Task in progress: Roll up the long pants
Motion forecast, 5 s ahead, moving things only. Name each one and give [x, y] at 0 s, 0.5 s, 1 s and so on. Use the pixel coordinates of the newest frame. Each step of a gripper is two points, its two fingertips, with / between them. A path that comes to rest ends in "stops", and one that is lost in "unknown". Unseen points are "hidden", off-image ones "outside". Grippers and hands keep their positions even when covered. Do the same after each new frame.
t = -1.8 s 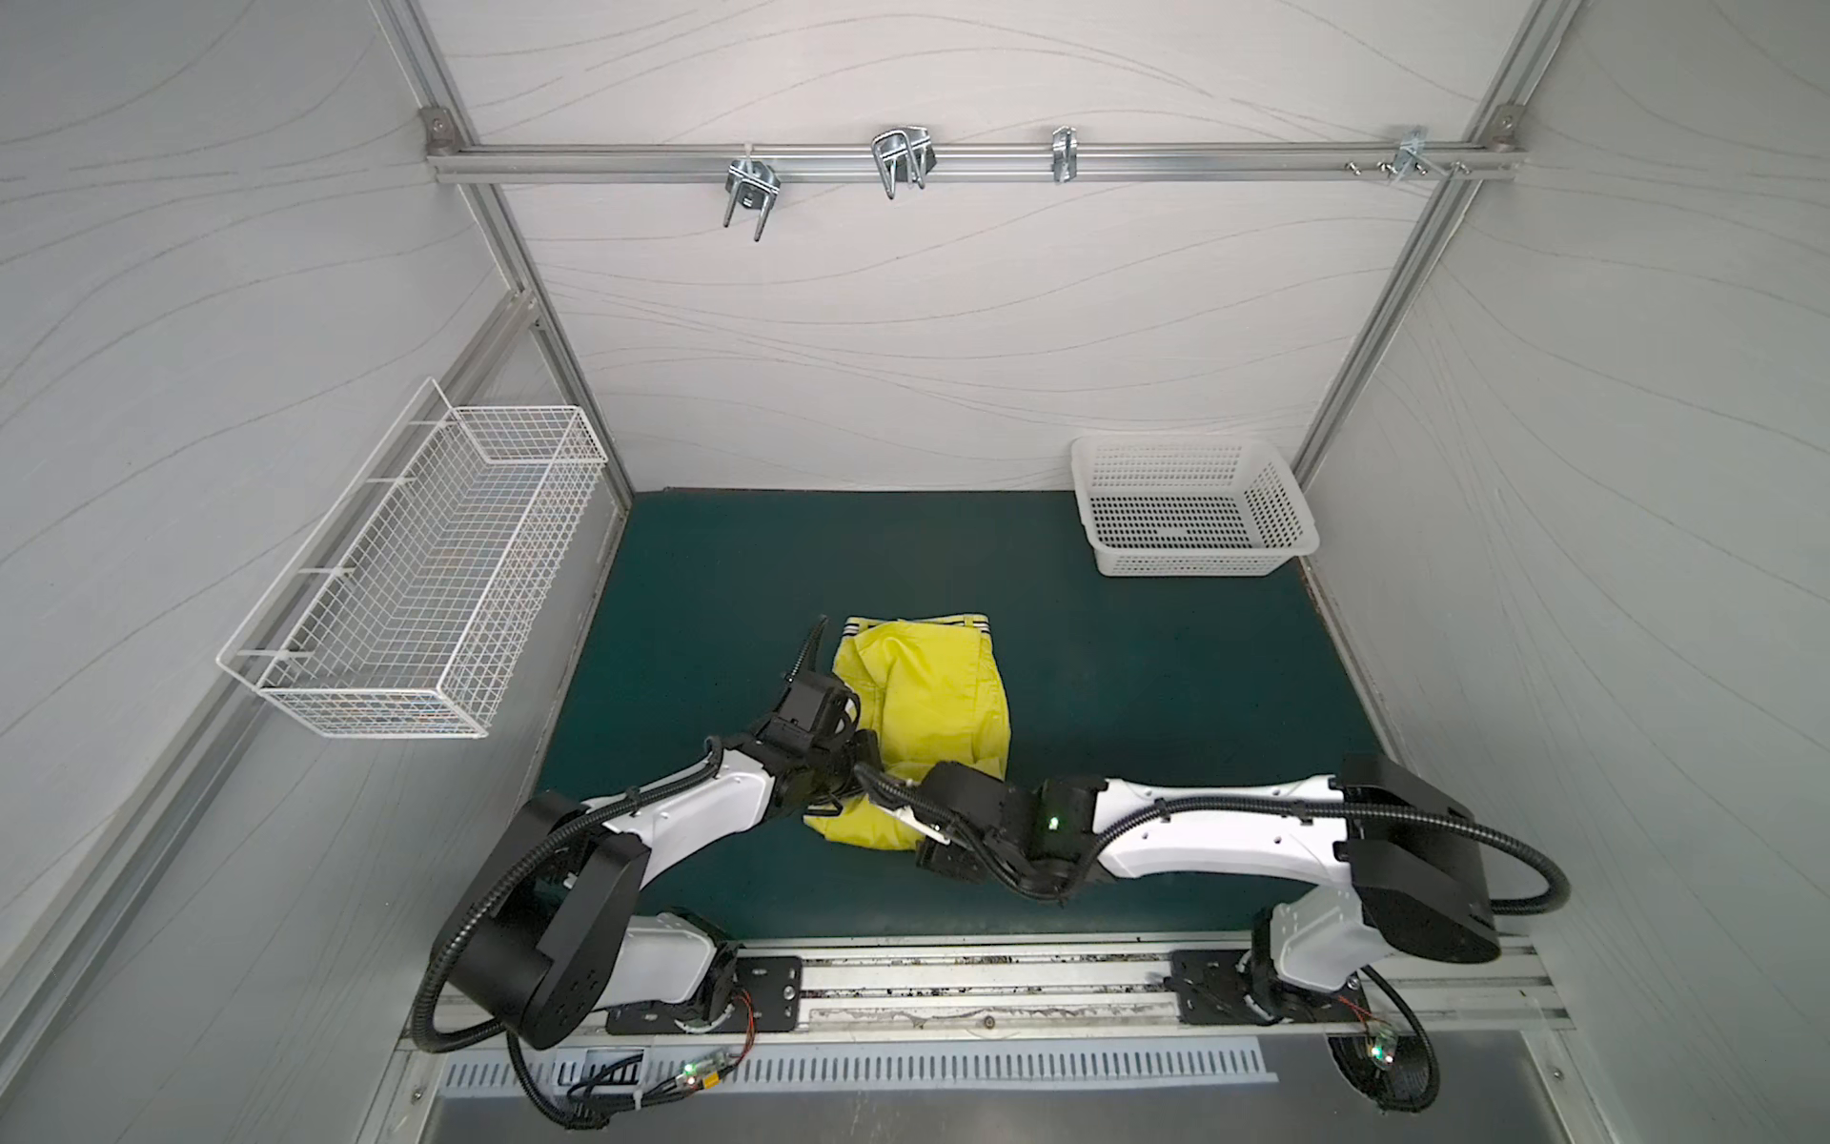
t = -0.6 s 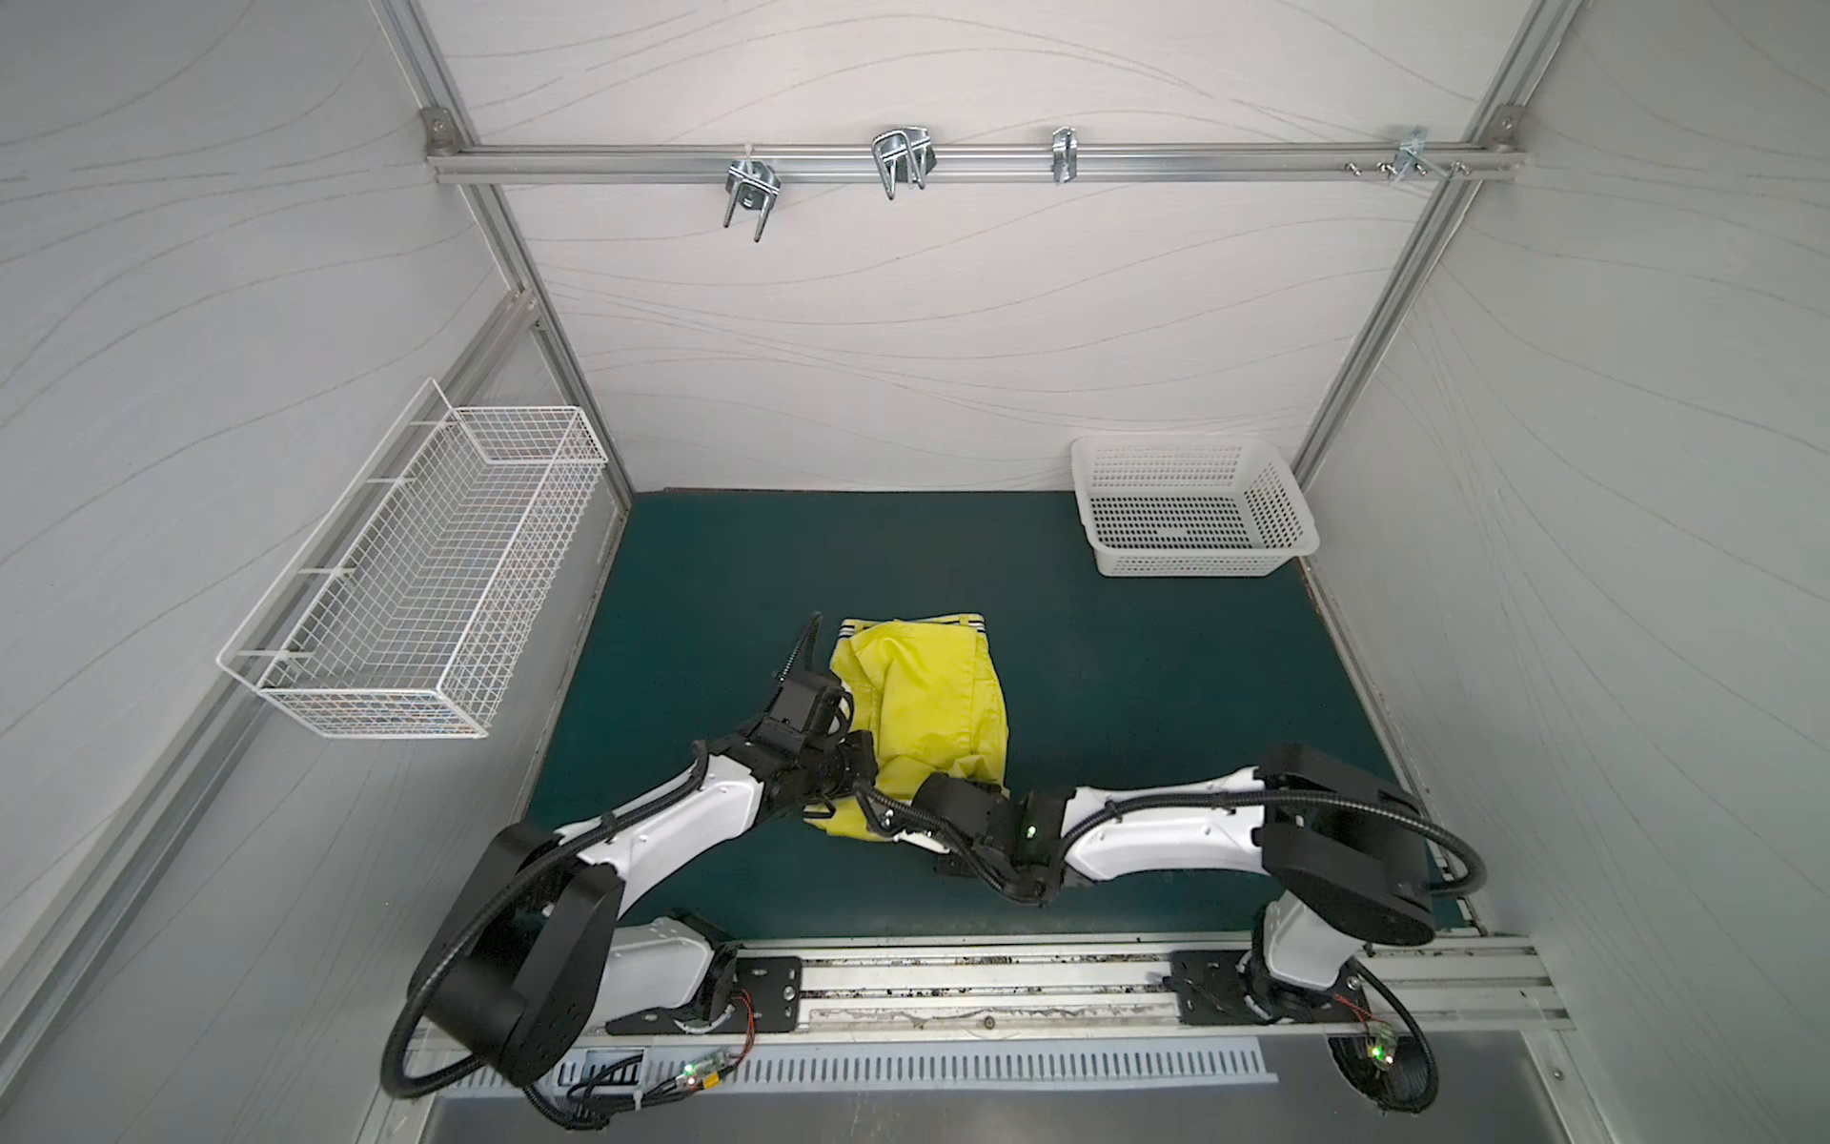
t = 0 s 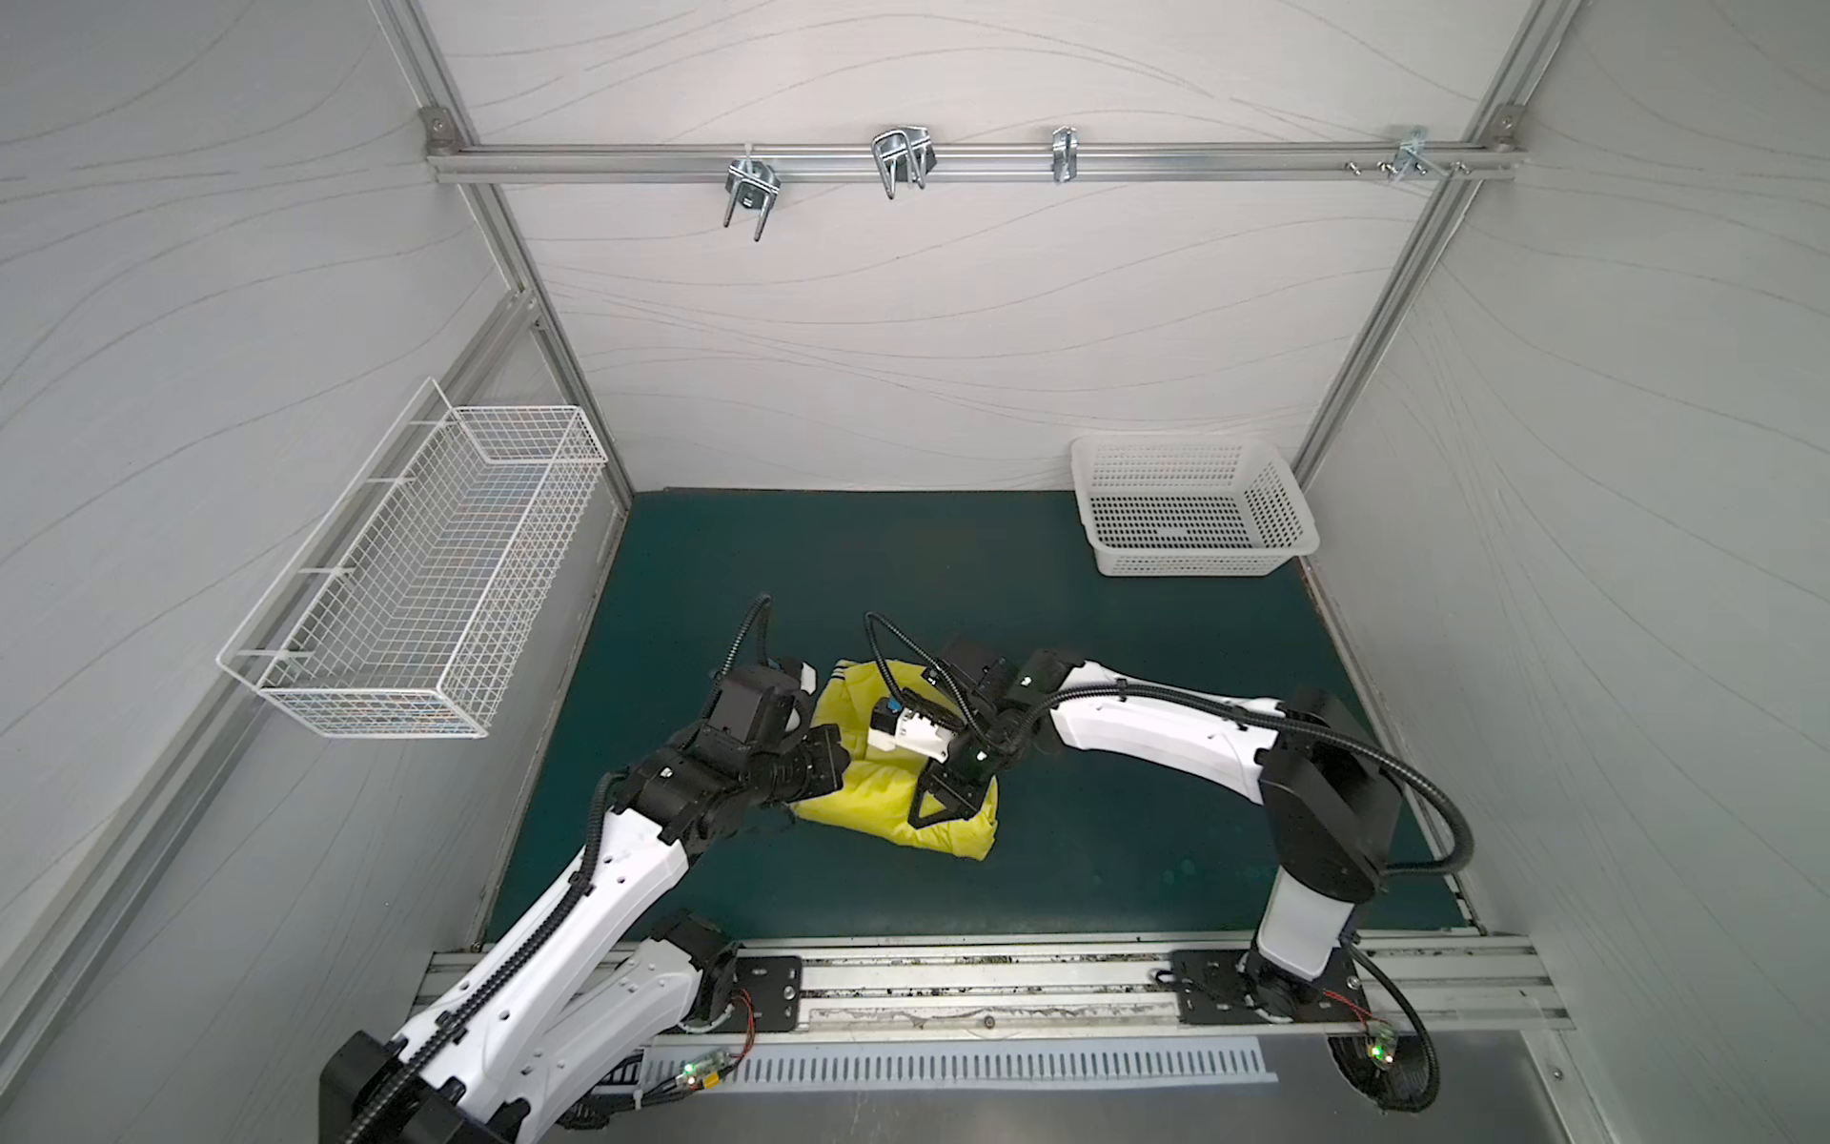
yellow long pants: [906, 761] [902, 763] [903, 761] [917, 756] [928, 748] [941, 724] [944, 726] [938, 698] [929, 744] stops
robot's left gripper: [850, 759]/[850, 759] [836, 766]/[836, 766] [861, 772]/[861, 772] [881, 761]/[881, 761] [902, 742]/[902, 742] [911, 729]/[911, 729] [909, 728]/[909, 728] [902, 720]/[902, 720] [861, 740]/[861, 740] [858, 753]/[858, 753] [884, 709]/[884, 709]
robot's right gripper: [914, 821]/[918, 813] [908, 810]/[912, 809] [901, 804]/[905, 805] [910, 795]/[920, 796] [955, 771]/[986, 734] [928, 845]/[943, 790] [921, 826]/[934, 772] [936, 776]/[941, 764] [931, 792]/[938, 782] [928, 758]/[933, 758] [931, 741]/[935, 744]

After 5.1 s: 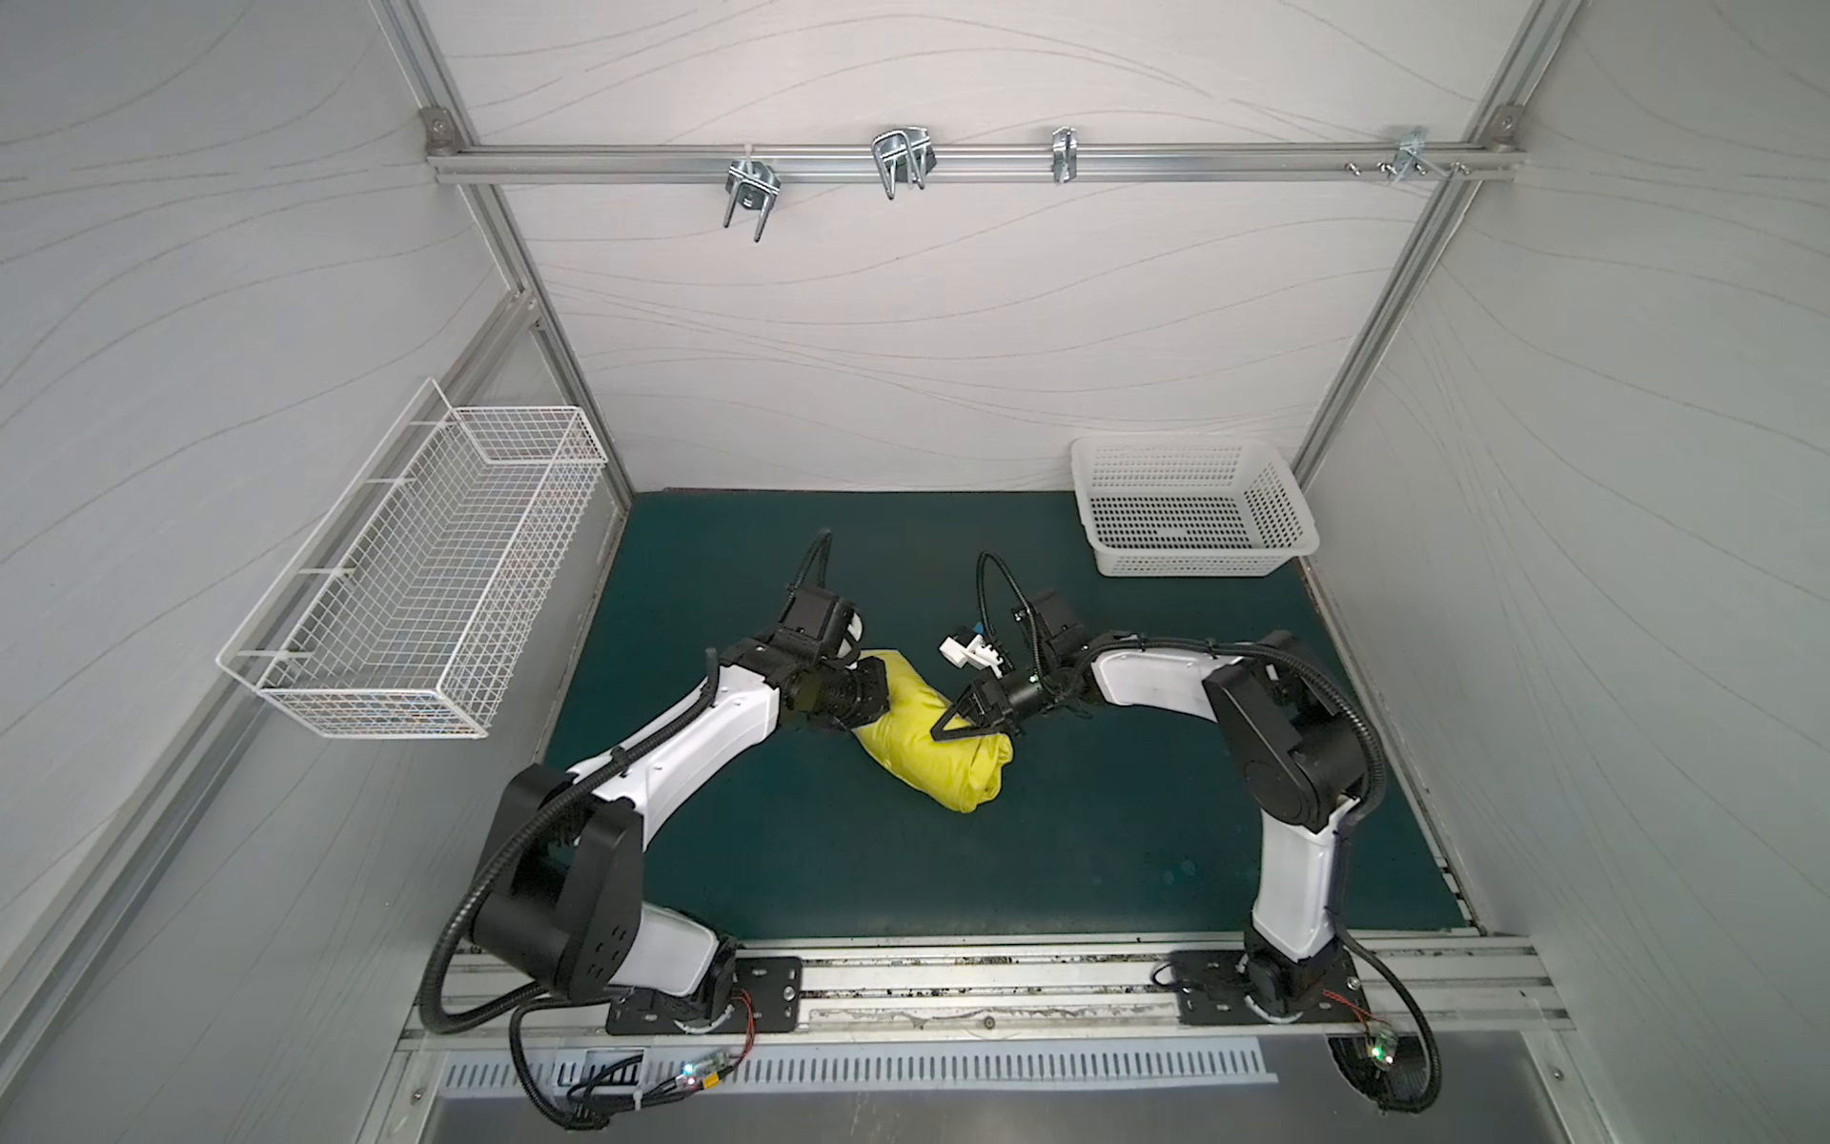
yellow long pants: [929, 732] [938, 724] [951, 726] [955, 726] [955, 735] [952, 741] [956, 737] [957, 734] [955, 732] [944, 715] [929, 695]
robot's left gripper: [888, 706]/[888, 706] [913, 688]/[913, 688] [936, 675]/[936, 675] [937, 674]/[937, 674] [936, 675]/[936, 675] [935, 679]/[935, 679] [934, 684]/[934, 684] [936, 678]/[936, 678] [933, 679]/[933, 679] [925, 671]/[925, 671] [914, 657]/[914, 657]
robot's right gripper: [933, 738]/[937, 741] [944, 724]/[948, 728] [963, 720]/[979, 722] [982, 701]/[997, 695] [948, 736]/[948, 735] [935, 753]/[936, 752] [922, 754]/[924, 754] [936, 752]/[972, 718] [935, 772]/[975, 716] [930, 764]/[968, 708] [932, 731]/[948, 707]

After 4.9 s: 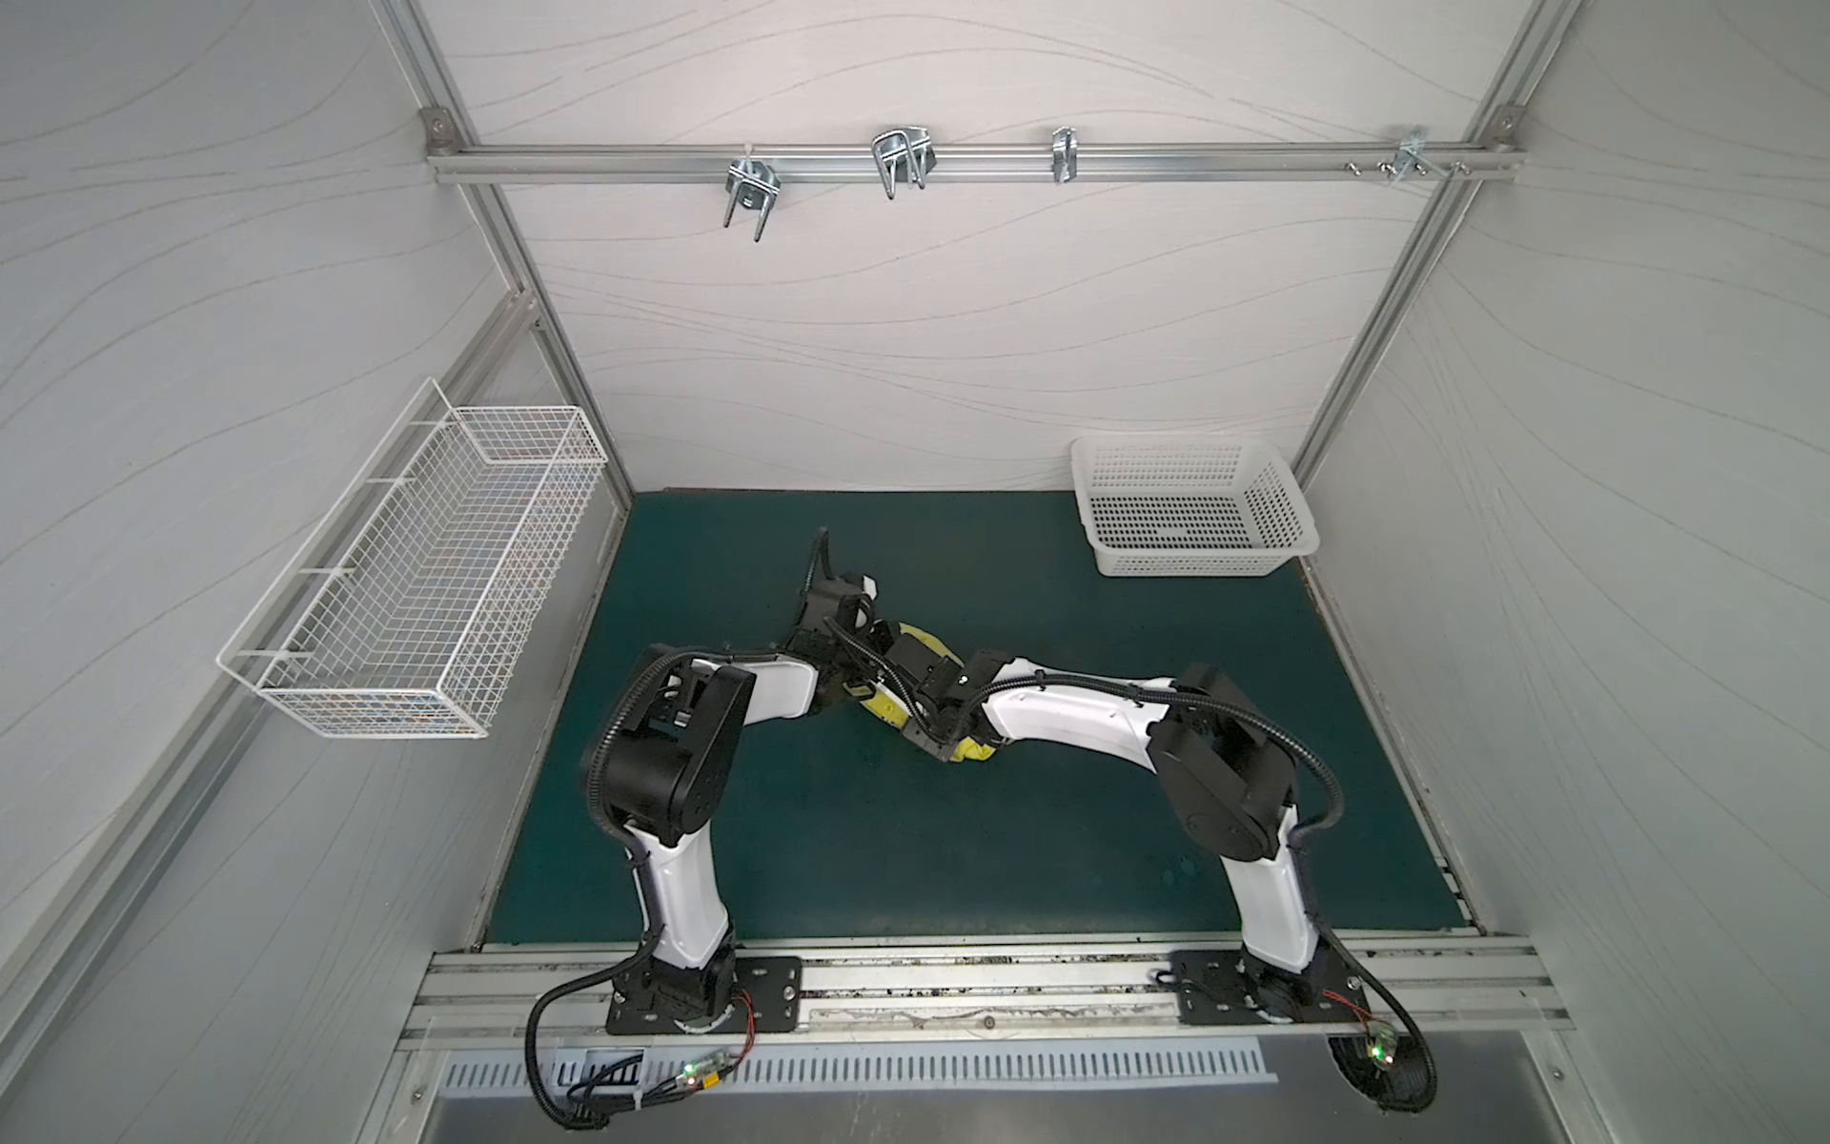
yellow long pants: [929, 695] [927, 693] [930, 690] [935, 686] [919, 691] [876, 742] [870, 723] [927, 680] [988, 650] [1024, 566] [1114, 454]
robot's left gripper: [915, 659]/[915, 659] [914, 655]/[914, 655] [918, 660]/[918, 660] [912, 658]/[912, 658] [908, 658]/[908, 658] [870, 693]/[870, 693] [836, 682]/[844, 677] [851, 717]/[856, 714] [852, 723]/[856, 721] [856, 727]/[859, 725] [867, 729]/[868, 729]
robot's right gripper: [931, 737]/[952, 704] [936, 726]/[947, 711] [920, 753]/[958, 696] [925, 737]/[953, 679] [930, 723]/[944, 692] [901, 766]/[912, 732] [880, 781]/[891, 748] [938, 702]/[960, 678] [994, 673]/[1018, 650] [1028, 586]/[1057, 568] [1105, 460]/[1138, 451]

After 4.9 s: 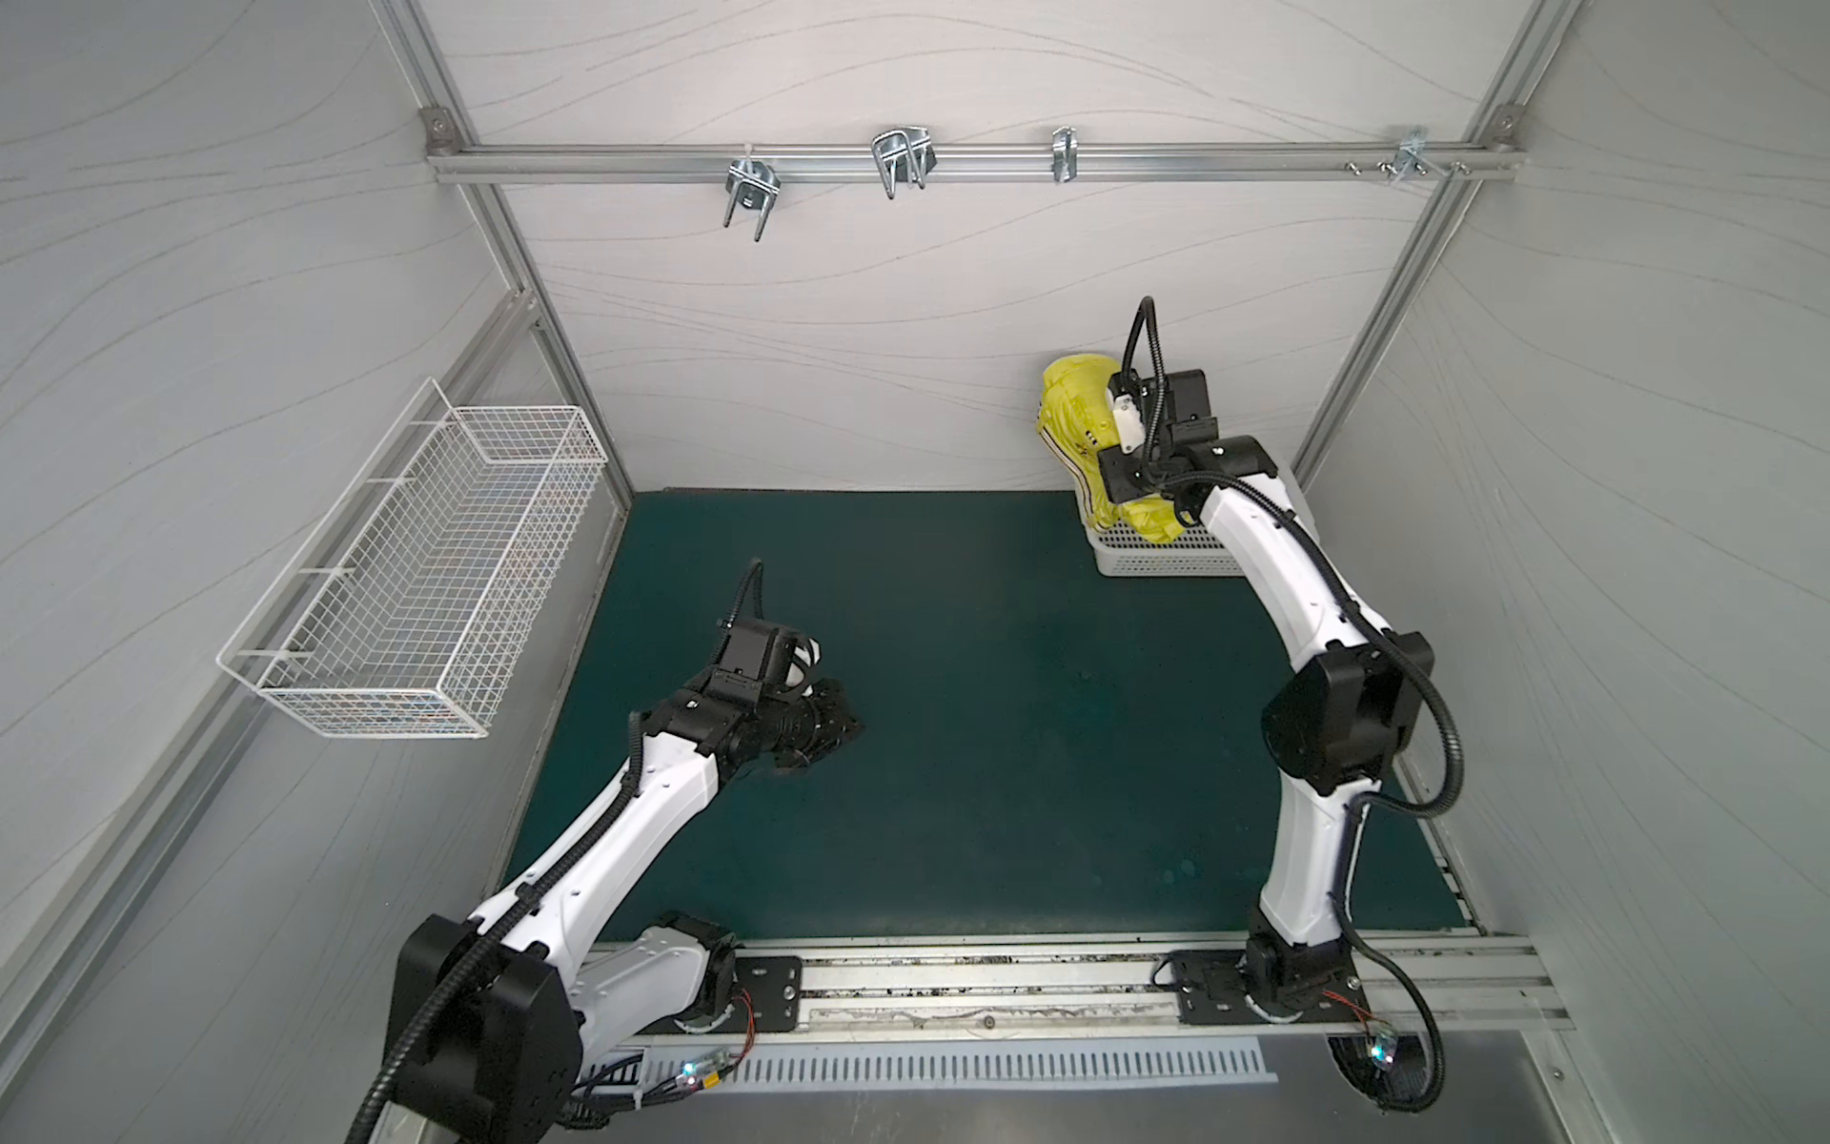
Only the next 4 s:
yellow long pants: [1107, 449] [1146, 472] [1159, 488] [1143, 492] stops
robot's left gripper: [865, 727]/[866, 726] [877, 731]/[877, 731] [880, 728]/[880, 728] [879, 734]/[879, 734] [866, 728]/[866, 728] [708, 672]/[780, 642] [681, 700]/[752, 683] [709, 662]/[774, 652] [711, 656]/[775, 646]
robot's right gripper: [1101, 469]/[1134, 459] [1146, 488]/[1177, 487] [1147, 496]/[1176, 497] [1133, 508]/[1171, 513] [1179, 434]/[1235, 440] [1145, 645]/[1210, 644] [1155, 675]/[1219, 681] [1156, 652]/[1219, 655] [1145, 650]/[1207, 648]

